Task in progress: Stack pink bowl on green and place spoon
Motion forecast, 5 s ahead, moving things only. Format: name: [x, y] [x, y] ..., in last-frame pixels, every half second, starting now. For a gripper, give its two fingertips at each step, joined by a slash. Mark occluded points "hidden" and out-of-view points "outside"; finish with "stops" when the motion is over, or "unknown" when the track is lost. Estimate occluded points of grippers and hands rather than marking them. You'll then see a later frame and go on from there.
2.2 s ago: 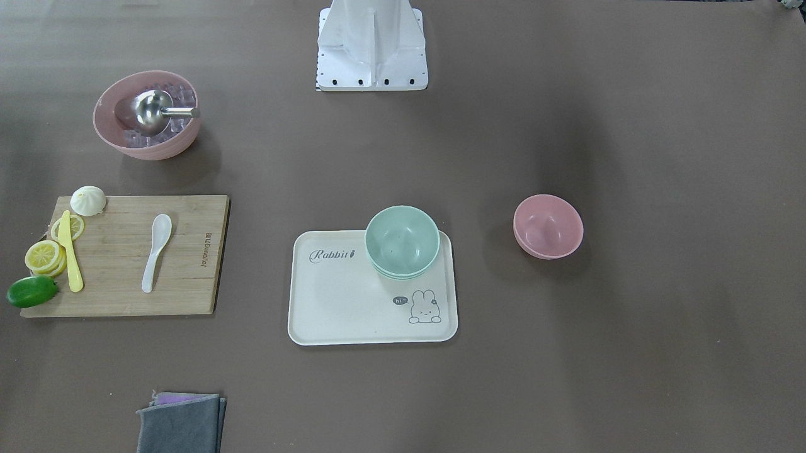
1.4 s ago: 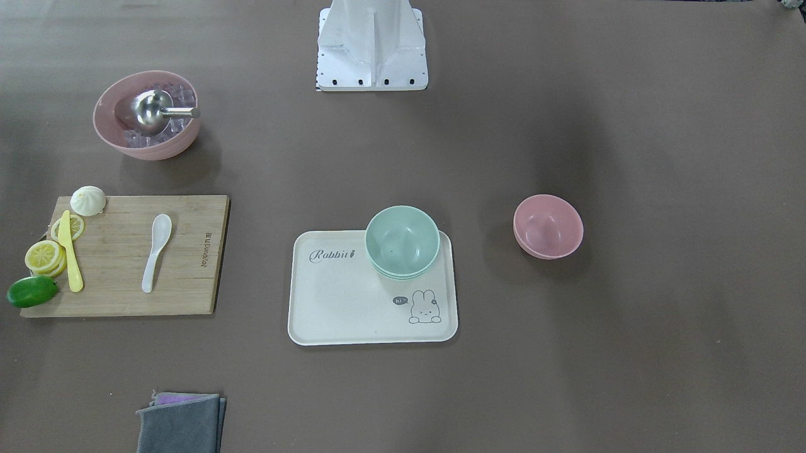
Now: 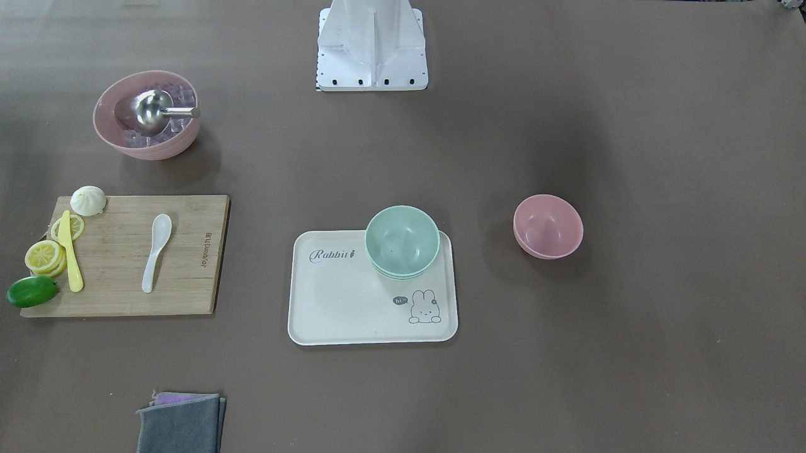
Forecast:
small pink bowl: [548, 226] [548, 226] [548, 226] [548, 226] [548, 226] [546, 227] [544, 228] [539, 229] [528, 230] [518, 230] [490, 226]
robot's left gripper: outside outside/[771, 207] [697, 222]/[659, 221] [637, 226]/[598, 226] [602, 228]/[566, 228] [582, 232]/[569, 232] [573, 233]/[571, 233] [570, 221]/[568, 221] [563, 224]/[562, 224] [551, 227]/[550, 228] [513, 220]/[512, 220]
robot's right gripper: outside outside outside outside outside outside outside outside outside [102, 256]/[48, 255] [162, 275]/[115, 273]

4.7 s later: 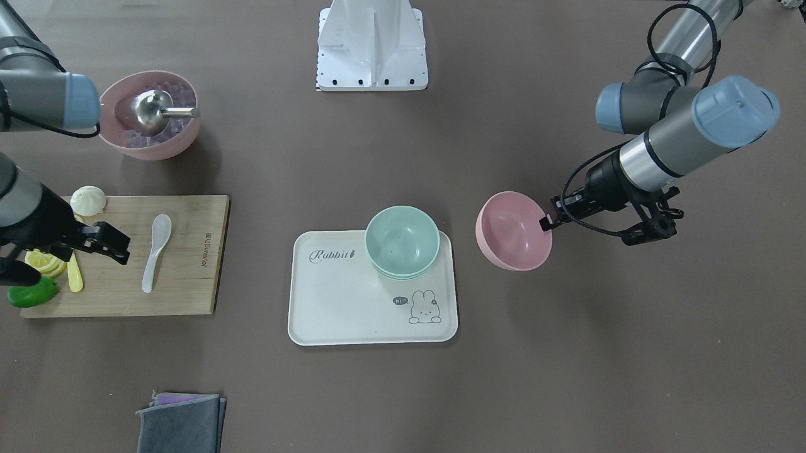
small pink bowl: [514, 230] [477, 223] [470, 222] [469, 221] [462, 221] [447, 220] [432, 219] [420, 221] [413, 226] [408, 228] [404, 228]
robot's left gripper: [539, 227]/[537, 227] [508, 216]/[506, 216] [503, 214]/[502, 214] [502, 215]/[501, 215] [501, 215]/[499, 216] [498, 214]/[497, 215] [469, 215]/[467, 215] [451, 221]/[450, 221] [443, 225]/[441, 225] [438, 224]/[436, 224] [435, 224]/[434, 225]
robot's right gripper: [138, 264]/[86, 261] [166, 277]/[120, 274] [178, 268]/[136, 267] [175, 265]/[143, 265] [162, 265]/[152, 265] stops

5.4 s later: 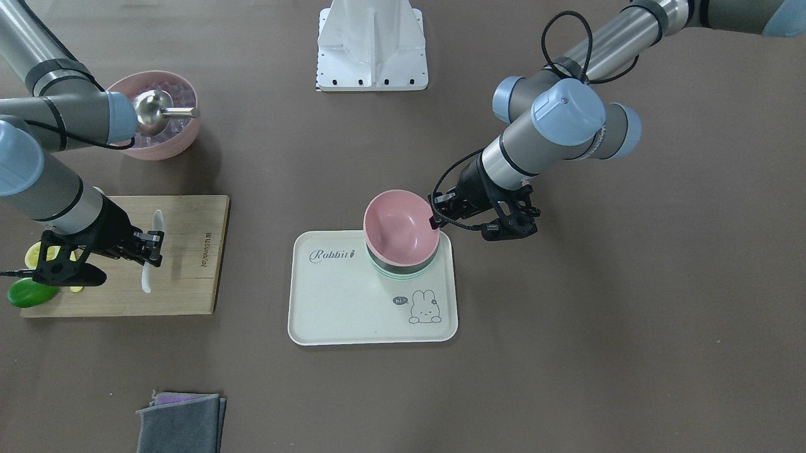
white spoon: [152, 249] [155, 245] [158, 241] [176, 226] [238, 187] [293, 205] [347, 224] [395, 242] [397, 254] [399, 263] [399, 263]
robot's left gripper: [434, 226]/[432, 226] [445, 231]/[424, 231] [463, 232]/[425, 232] [534, 230]/[496, 237] [618, 234]/[582, 240] [636, 234]/[602, 240] [641, 238]/[606, 246] [641, 240]/[606, 247] [640, 240]/[605, 248] [640, 238]/[605, 243] [733, 245]/[692, 250]
robot's right gripper: [163, 265]/[155, 265] [163, 264]/[155, 264] [168, 258]/[160, 258] [200, 223]/[192, 223] [307, 207]/[298, 206] [366, 243]/[358, 243] [399, 257]/[390, 256] [404, 258]/[395, 258] [424, 254]/[387, 254] [418, 247]/[368, 249] [245, 233]/[188, 238]

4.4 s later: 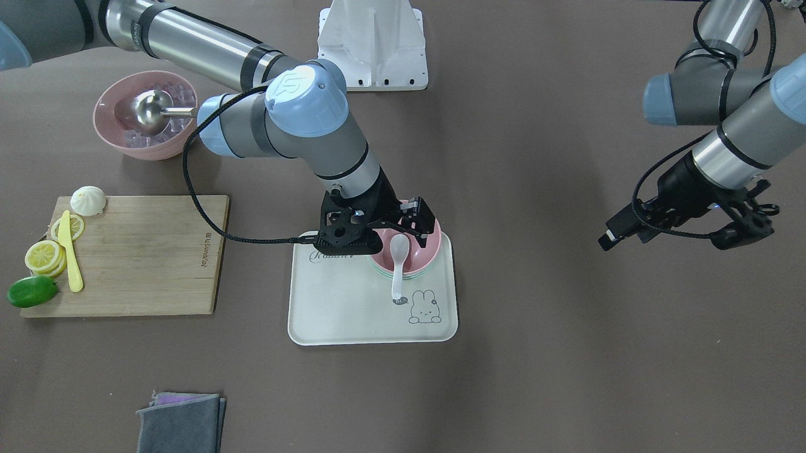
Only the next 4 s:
robot's left gripper: [639, 240]/[603, 247] [705, 242]/[667, 246] outside/[794, 233] outside outside outside outside stops
robot's right gripper: [426, 249]/[376, 251] [285, 235]/[230, 239] [101, 232]/[36, 241] outside outside stops

